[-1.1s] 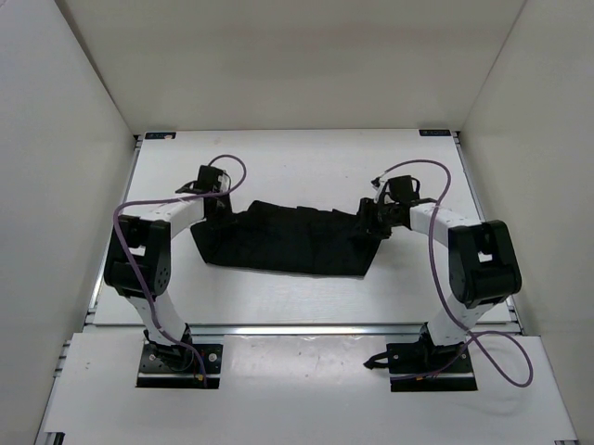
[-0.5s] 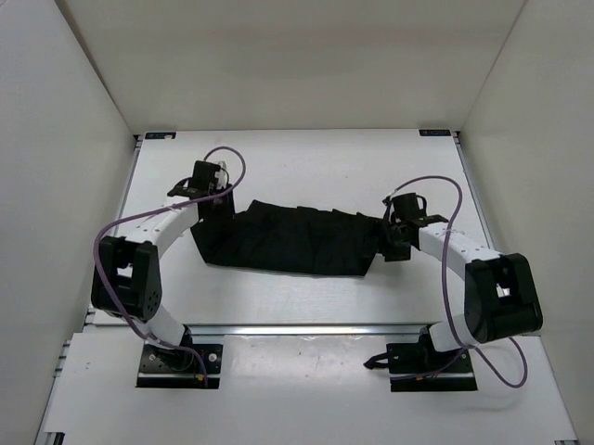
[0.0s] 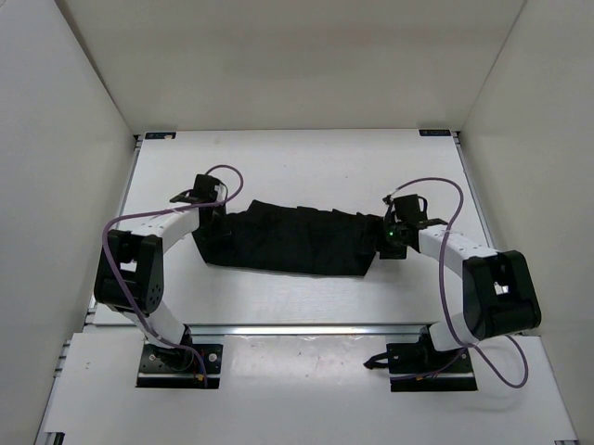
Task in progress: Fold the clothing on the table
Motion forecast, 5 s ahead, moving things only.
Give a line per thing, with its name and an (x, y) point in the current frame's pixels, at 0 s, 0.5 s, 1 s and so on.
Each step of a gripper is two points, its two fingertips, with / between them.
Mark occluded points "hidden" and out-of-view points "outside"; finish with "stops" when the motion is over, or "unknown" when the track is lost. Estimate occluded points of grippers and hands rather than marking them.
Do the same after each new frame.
black skirt: (287, 240) (286, 240) (293, 236) (317, 225) (313, 229) (309, 229) (305, 226) stops
robot's left gripper: (220, 239)/(228, 238) (227, 245)/(227, 245) (241, 244)/(241, 244) (295, 241)/(295, 241) (300, 239)/(300, 239) (295, 238)/(295, 238) (256, 213)/(263, 208) (264, 240)/(269, 237) (284, 251)/(284, 251) (287, 236)/(287, 236) (269, 219)/(270, 218)
robot's right gripper: (358, 251)/(379, 255) (340, 247)/(359, 248) (360, 247)/(360, 247) (336, 207)/(336, 207) (307, 231)/(307, 231) (287, 230)/(295, 229) (279, 184)/(292, 184) (328, 235)/(329, 235) (308, 228)/(309, 228) (292, 226)/(292, 226) (273, 212)/(273, 212)

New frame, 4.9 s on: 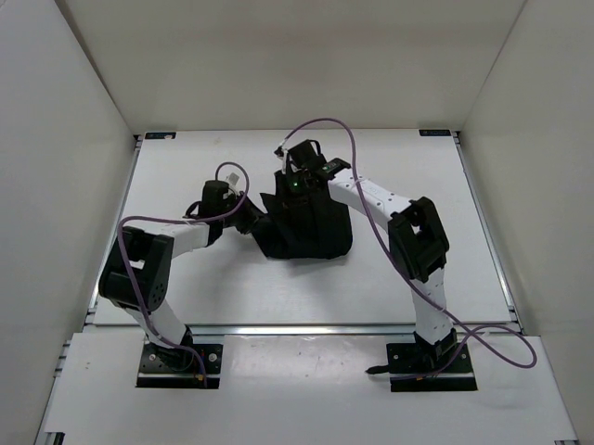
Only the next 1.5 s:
robot's left gripper: (273, 220)/(274, 220) (261, 195)/(266, 193) (294, 250)/(294, 250) (268, 247)/(268, 247)
robot's right gripper: (274, 211)/(274, 211) (301, 204)/(312, 203) (340, 232)/(349, 233) (338, 234)/(347, 236)

